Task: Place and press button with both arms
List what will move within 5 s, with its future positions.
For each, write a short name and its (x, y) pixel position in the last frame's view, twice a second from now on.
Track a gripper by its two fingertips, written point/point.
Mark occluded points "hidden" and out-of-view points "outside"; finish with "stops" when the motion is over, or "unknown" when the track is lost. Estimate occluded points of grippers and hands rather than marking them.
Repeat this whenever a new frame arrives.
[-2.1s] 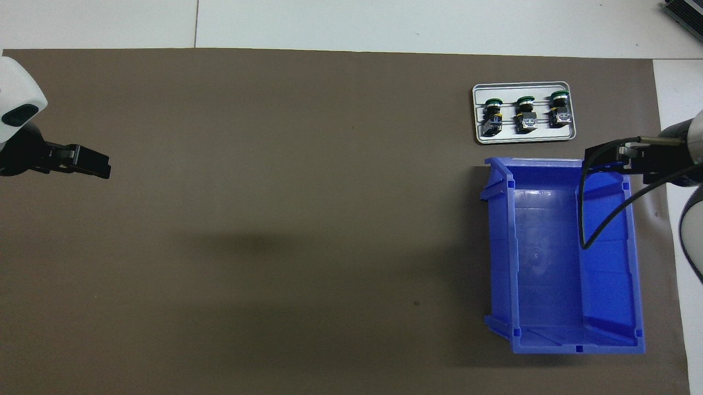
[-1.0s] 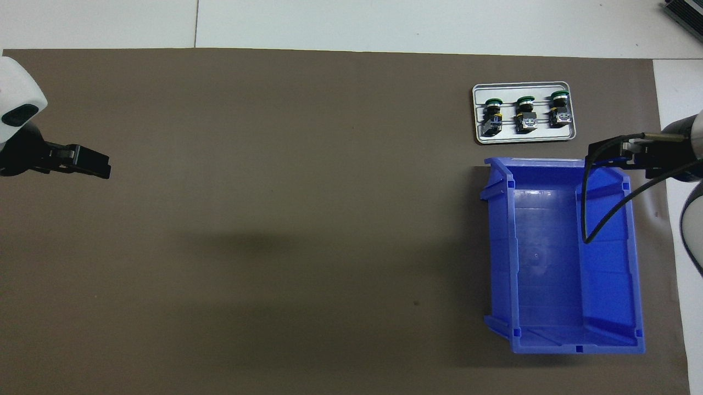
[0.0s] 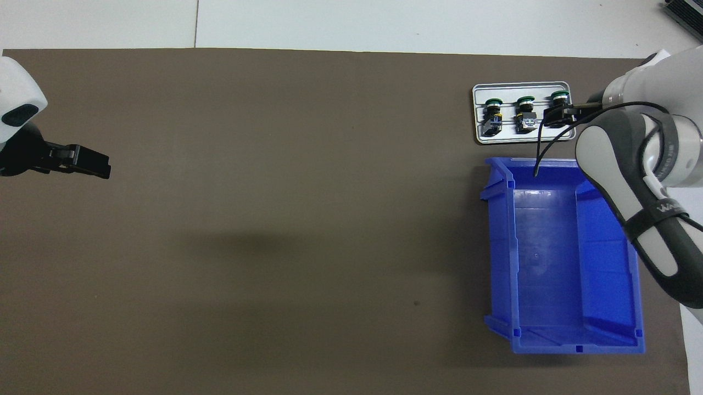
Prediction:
green-capped push button: (526, 114) (526, 114) (526, 114) (526, 114) (525, 104) (500, 97) hidden hidden hidden hidden hidden
robot's right gripper: (588, 123)/(547, 123) (566, 121)/(530, 123) (554, 120)/(520, 122) (542, 121)/(518, 123) (534, 116)/(518, 117) (511, 109)/(494, 105) (430, 134)/(416, 121) (363, 172)/(358, 153) (310, 199)/(309, 181) (297, 205)/(298, 188) (295, 222)/(295, 205)

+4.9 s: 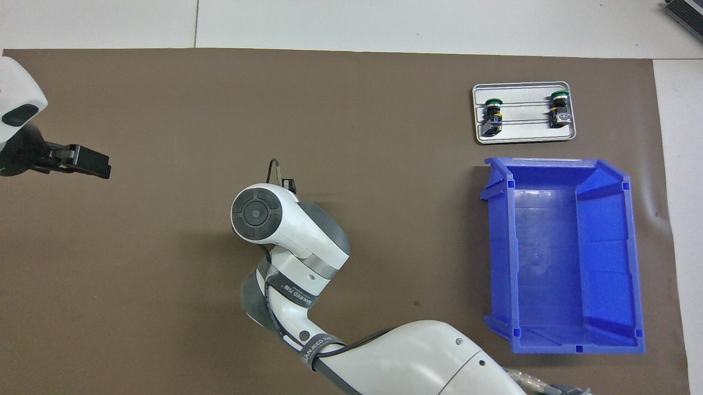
robot's left gripper: (107, 172)/(51, 168) (107, 172)/(51, 168) (107, 172)/(51, 168) (107, 172)/(51, 168) (112, 171)/(55, 168) (113, 170)/(56, 169) (153, 159)/(97, 153) (245, 169)/(201, 150) (272, 199)/(248, 162) (295, 228)/(283, 189) (311, 233)/(302, 196)
robot's right gripper: (295, 221)/(295, 205) (295, 224)/(297, 189) (338, 201)/(337, 158) (429, 197)/(417, 152) (539, 200)/(503, 163) (613, 185)/(561, 165) (657, 178)/(597, 165) (654, 176)/(593, 165) (658, 177)/(597, 166) (671, 188)/(608, 179) (660, 192)/(598, 186)

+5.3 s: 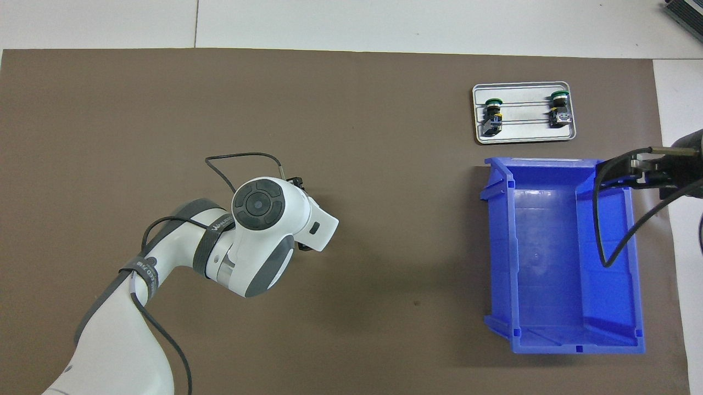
green-capped push button: hidden hidden hidden hidden hidden (301, 199) (296, 193) (290, 188) (287, 199) (282, 210) (278, 220)
robot's left gripper: (313, 234)/(304, 197) (315, 235)/(308, 202) (315, 232)/(309, 205) (313, 226)/(308, 205) (312, 221)/(309, 207) (310, 211)/(306, 198) (304, 195)/(297, 183) (290, 192)/(285, 179) (292, 202)/(287, 189) (288, 221)/(284, 208) (286, 225)/(281, 211)

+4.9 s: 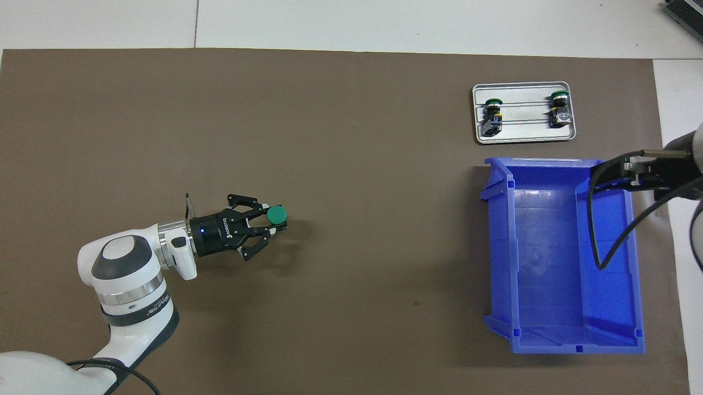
green-capped push button: (278, 217) (279, 226) (281, 238) stops
robot's left gripper: (285, 222)/(281, 208) (287, 232)/(283, 218) (288, 244)/(285, 230) (288, 253)/(281, 227) (287, 260)/(278, 227) (284, 266)/(274, 228) (249, 246)/(237, 210) (196, 193)/(180, 159) (168, 158)/(154, 127) (160, 162)/(134, 133) (217, 178)/(179, 167)

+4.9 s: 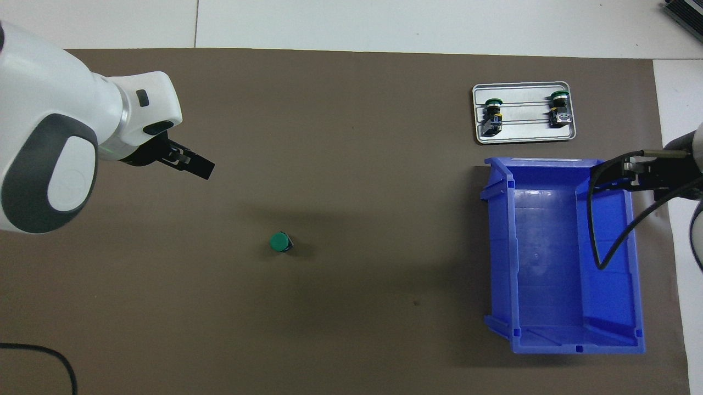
robot's left gripper: (208, 171)/(167, 153) (237, 205)/(229, 204) (271, 229)/(271, 229) (278, 237)/(277, 237) (280, 242)/(280, 242) (280, 242)/(280, 242) (261, 226)/(261, 226) (137, 197)/(137, 197) (93, 193)/(91, 193) (88, 185)/(50, 183) (69, 167)/(9, 164)
robot's right gripper: (654, 195)/(593, 189) (654, 195)/(593, 189) (654, 195)/(593, 189) (654, 195)/(593, 189) (654, 195)/(593, 189) (654, 195)/(593, 189) (656, 197)/(594, 192) (598, 192)/(537, 188) (472, 213)/(418, 201) (374, 230)/(331, 211) (313, 249)/(277, 227)

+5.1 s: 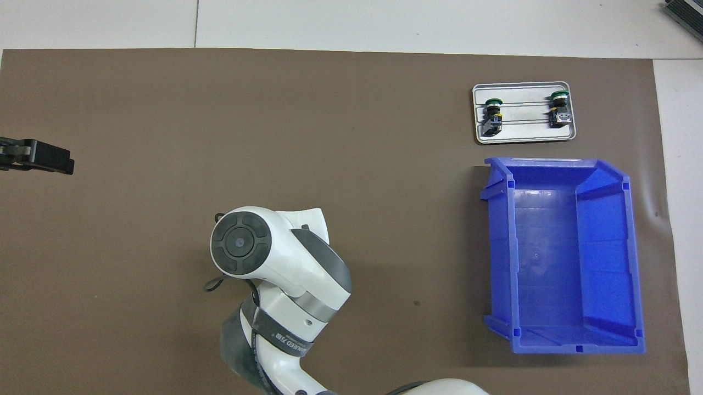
robot's right gripper: (307, 252)/(272, 230) (296, 248)/(263, 229) (299, 249)/(271, 232) (298, 247)/(276, 235) (294, 243)/(277, 234) (325, 216)/(307, 203) (418, 194)/(395, 185) (519, 187)/(494, 184) (568, 192)/(544, 193) (566, 185)/(545, 188) (550, 186)/(530, 190)

